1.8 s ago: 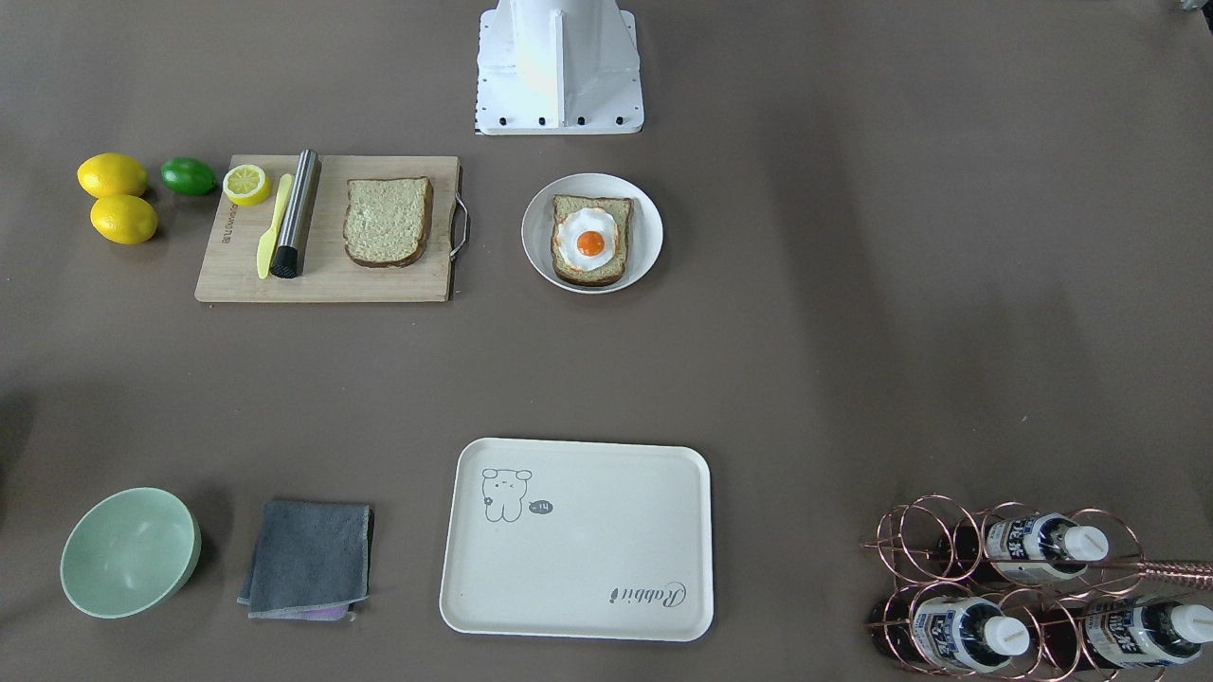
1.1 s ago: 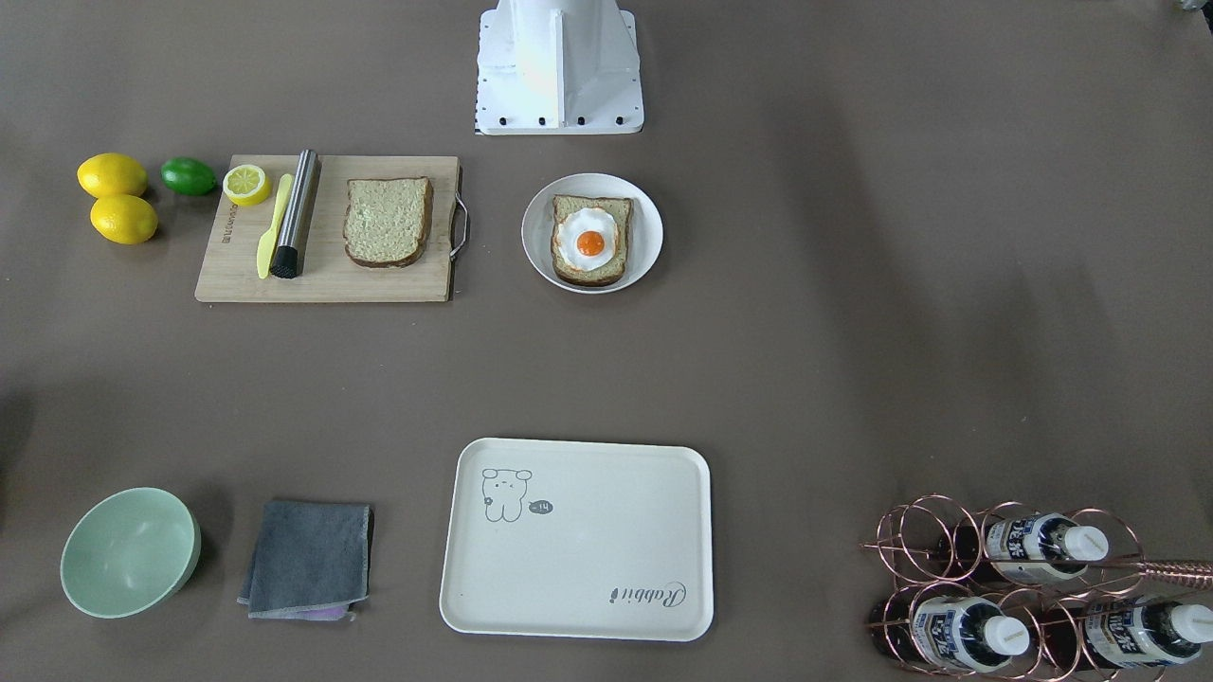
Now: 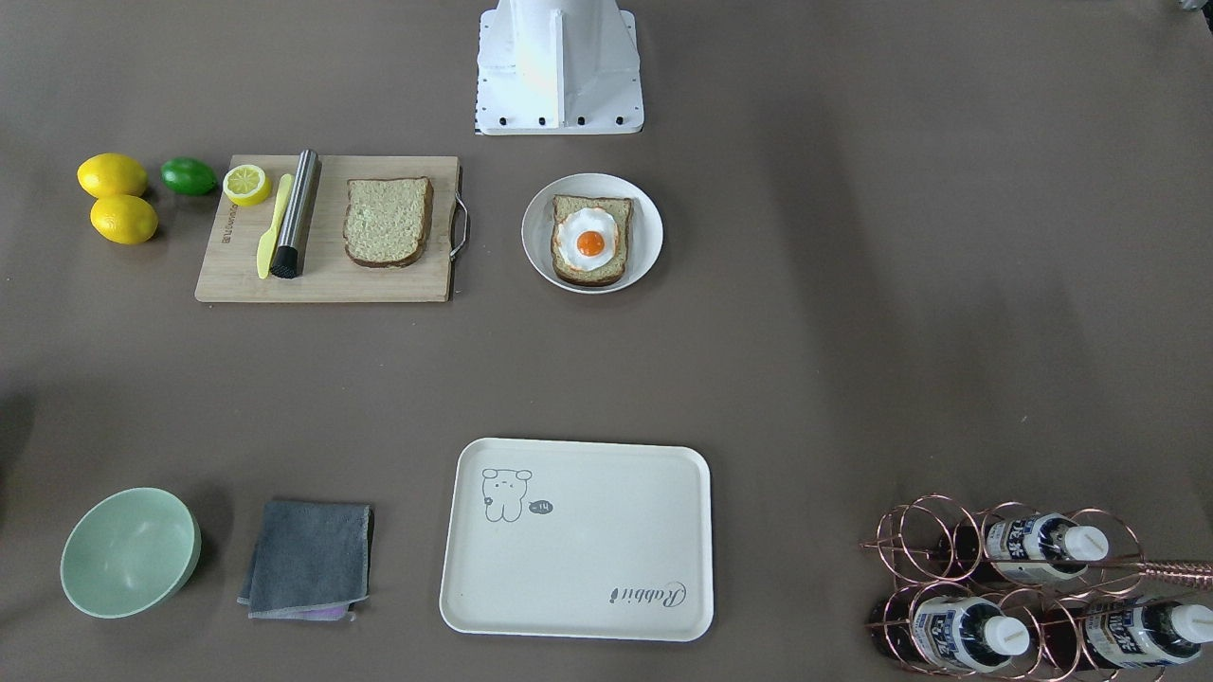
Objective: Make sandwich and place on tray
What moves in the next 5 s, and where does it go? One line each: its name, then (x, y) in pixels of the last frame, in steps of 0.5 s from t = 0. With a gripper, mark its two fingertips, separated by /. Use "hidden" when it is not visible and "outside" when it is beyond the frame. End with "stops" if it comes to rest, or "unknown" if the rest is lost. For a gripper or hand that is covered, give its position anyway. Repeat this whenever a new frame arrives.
plain bread slice: (387, 222) (387, 222) (387, 222) (387, 222) (387, 222) (387, 222) (387, 222) (387, 222) (387, 221) (387, 220) (417, 216)
robot's right gripper: outside outside (22, 237)/outside (151, 249)/(87, 266) (254, 245)/(194, 260) (347, 231)/(292, 243) (385, 214)/(334, 224) (381, 212)/(335, 220) (381, 214)/(343, 220) (371, 215)/(362, 216) (392, 200)/(383, 202)

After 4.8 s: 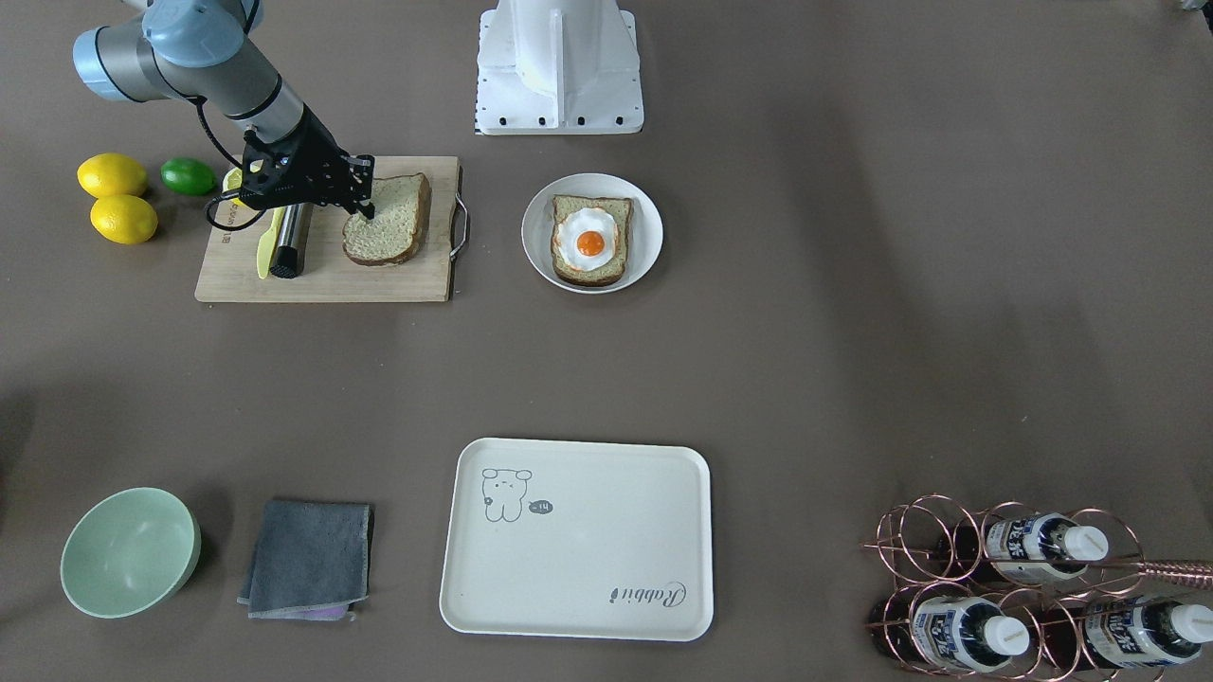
plain bread slice: (387, 220) (448, 212) (509, 205) (570, 198) (583, 208) (591, 219) stops
robot's left gripper: outside outside outside outside outside outside outside outside outside/(1186, 143) (1077, 194)/(1025, 182) (921, 210)/(869, 197)
robot's right gripper: (377, 207)/(368, 208) (423, 196)/(415, 198) (501, 179)/(495, 181) (551, 188)/(545, 190) (575, 206)/(569, 207) (573, 214)/(567, 215) (575, 218)/(559, 220) (591, 215)/(533, 223) (552, 239)/(492, 246) (454, 260)/(391, 270) (351, 276)/(286, 290)

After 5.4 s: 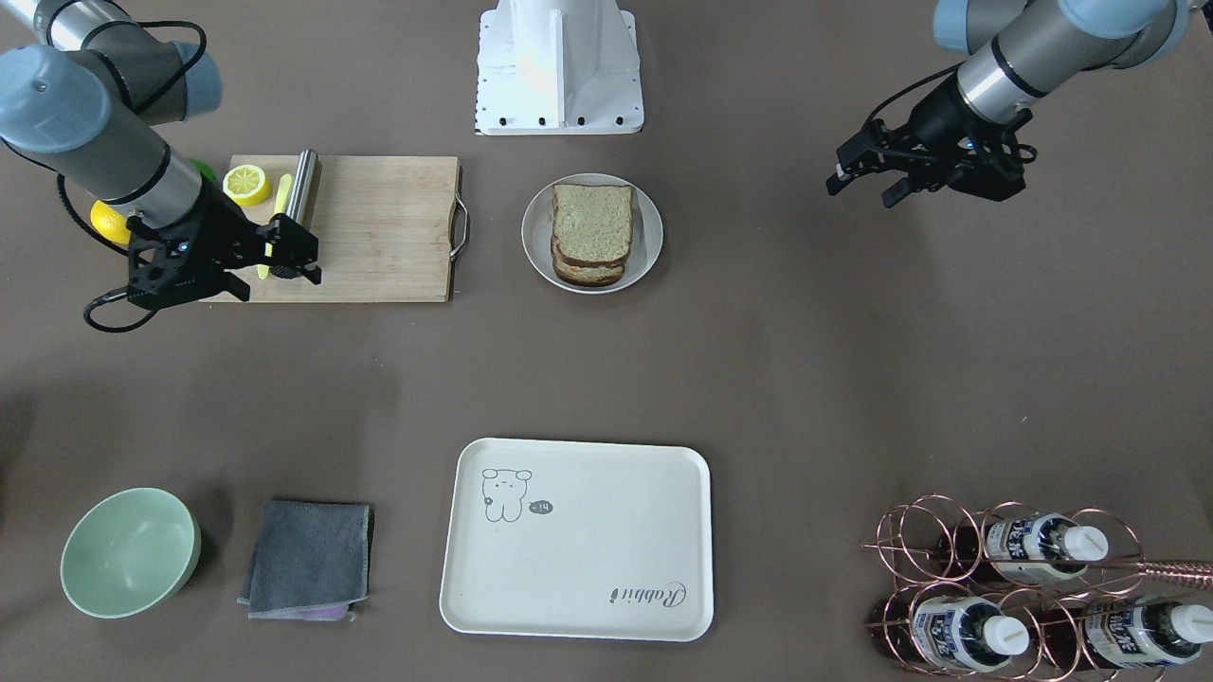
plain bread slice: (591, 224) (591, 224) (591, 224) (591, 224) (591, 224) (591, 224) (591, 225) (588, 235) (586, 246) (594, 320) (601, 395)
white round plate: (591, 233) (591, 233) (591, 233) (591, 233) (591, 233) (591, 233) (591, 235) (589, 244) (588, 256) (596, 328) (605, 401)
bread slice with fried egg: (589, 241) (589, 241) (589, 241) (589, 241) (589, 241) (589, 241) (589, 242) (587, 252) (586, 263) (594, 337) (601, 410)
robot's left gripper: (840, 209)/(787, 198) (744, 197)/(685, 191) (696, 201)/(638, 197) (693, 232)/(639, 225) (677, 244)/(642, 238) (670, 244)/(647, 240) (660, 240)/(652, 239) (653, 238)/(652, 238) (654, 259)/(652, 259) (668, 305)/(667, 305) (686, 381)/(685, 381)
robot's right gripper: (266, 283)/(198, 302) (176, 280)/(106, 300) (88, 257)/(17, 276) (45, 240)/outside (40, 238)/outside stops

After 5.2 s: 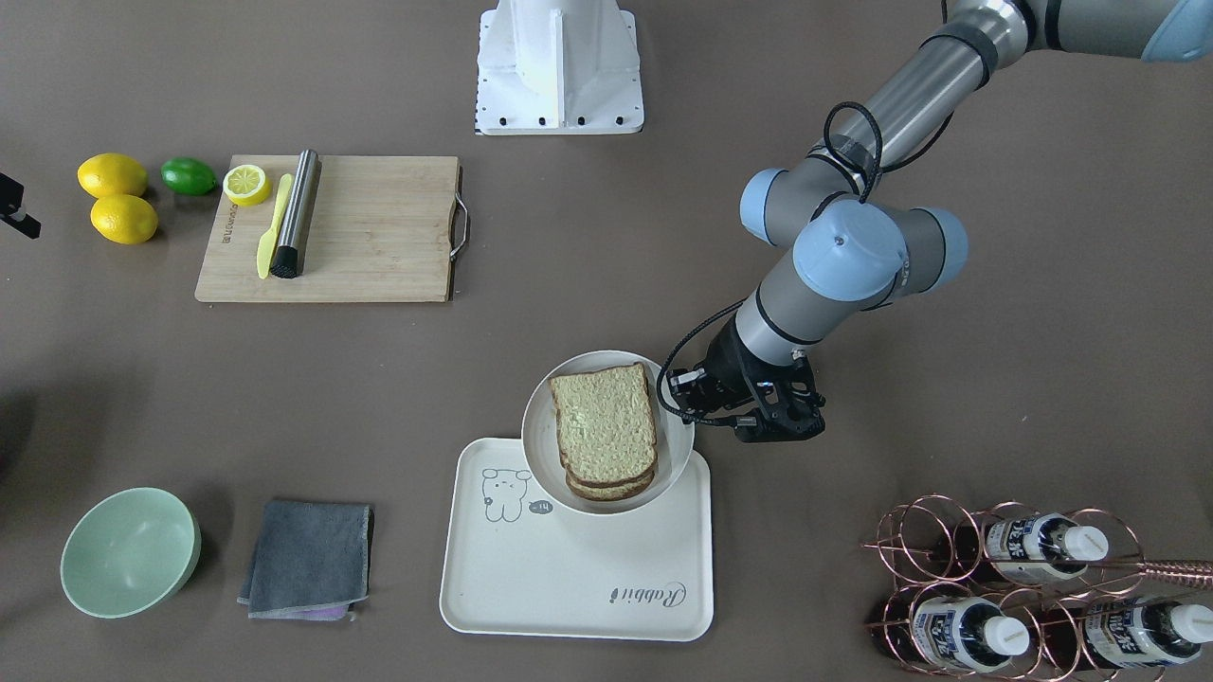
plain bread slice: (605, 426) (599, 464) (594, 502) (593, 516) (592, 525) stops
white round plate: (608, 432) (604, 469) (600, 506) (597, 519) (595, 529) stops
bread slice with fried egg: (605, 441) (600, 478) (596, 514) (594, 526) (592, 535) stops
robot's left gripper: (685, 419)/(683, 419) (672, 485)/(671, 485) (674, 511)/(672, 512) (674, 523)/(671, 523) (695, 510)/(643, 512) (769, 402)/(703, 404) (880, 295)/(808, 290) (1064, 245)/(984, 233) outside/(1138, 165) outside/(1159, 133) outside/(1170, 134)
robot's right gripper: (33, 232)/outside (35, 230)/outside (36, 229)/outside (38, 229)/outside (44, 229)/outside (51, 235)/outside (40, 239)/outside (14, 245)/outside outside outside outside

